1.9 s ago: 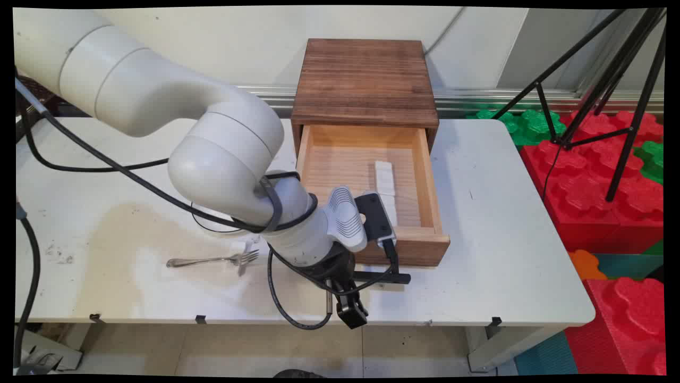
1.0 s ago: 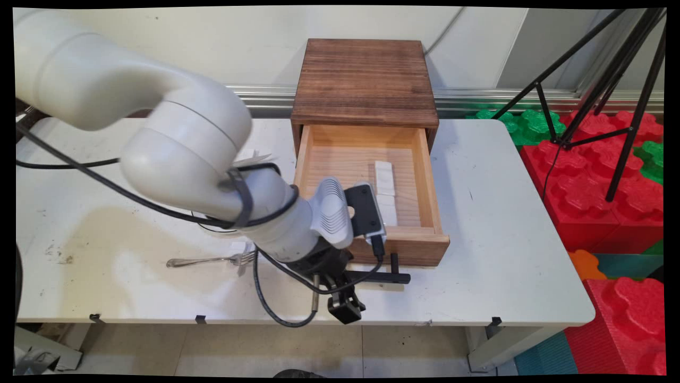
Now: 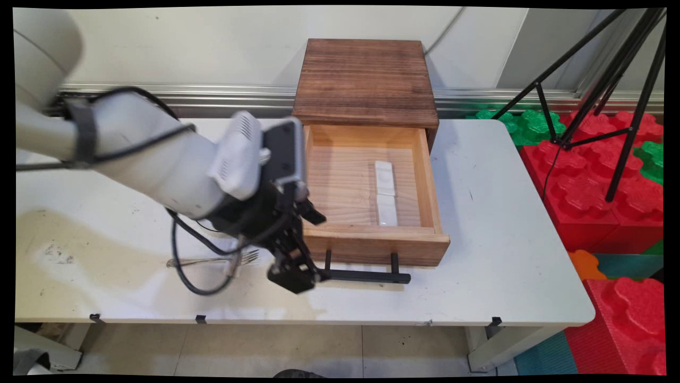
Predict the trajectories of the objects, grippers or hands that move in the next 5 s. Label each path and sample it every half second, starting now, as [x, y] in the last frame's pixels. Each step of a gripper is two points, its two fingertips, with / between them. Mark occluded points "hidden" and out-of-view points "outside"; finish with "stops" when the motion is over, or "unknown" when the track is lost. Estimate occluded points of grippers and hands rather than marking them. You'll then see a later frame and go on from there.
black robot gripper: [328, 276]/[324, 220] [286, 235]/[282, 182] [261, 196]/[255, 149] [239, 159]/[231, 118] [235, 143]/[227, 106] [230, 140]/[224, 107] [227, 148]/[224, 118] [225, 159]/[224, 131] [224, 164]/[224, 137] [226, 168]/[226, 142] [228, 170]/[228, 147]

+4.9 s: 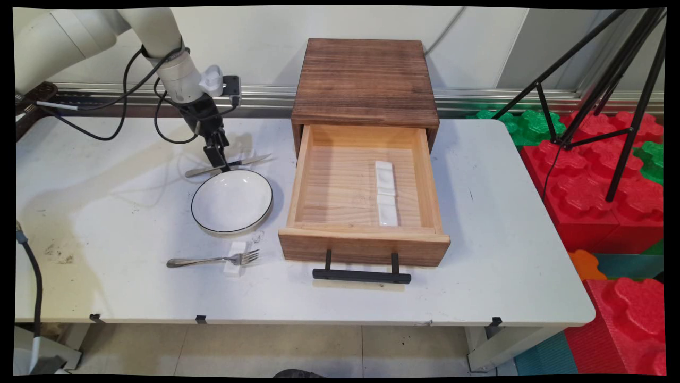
silver table knife: [228, 165] [228, 165] [226, 160] [222, 154] [214, 135] [220, 111] [245, 96] [278, 96] [316, 106] [349, 117] [362, 134]
black robot gripper: [227, 170]/[227, 146] [228, 170]/[228, 154] [227, 165]/[226, 154] [225, 160]/[224, 152] [217, 140]/[216, 132] [222, 116]/[221, 108] [247, 102]/[246, 94] [280, 102]/[279, 94] [315, 113]/[315, 104] [348, 124]/[348, 116] [362, 141]/[361, 132]

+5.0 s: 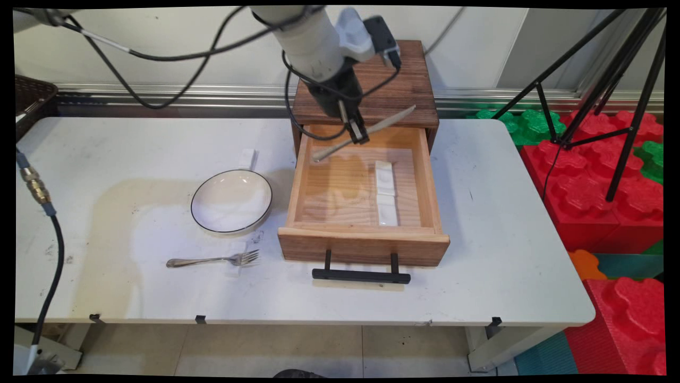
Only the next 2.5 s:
silver table knife: [362, 134] [369, 148] [366, 158] [364, 166] [363, 172] [361, 179]
black robot gripper: [362, 141]/[361, 132] [369, 155]/[368, 146] [367, 166]/[366, 156] [366, 172]/[365, 163] [365, 179]/[363, 170] [363, 185]/[362, 176]

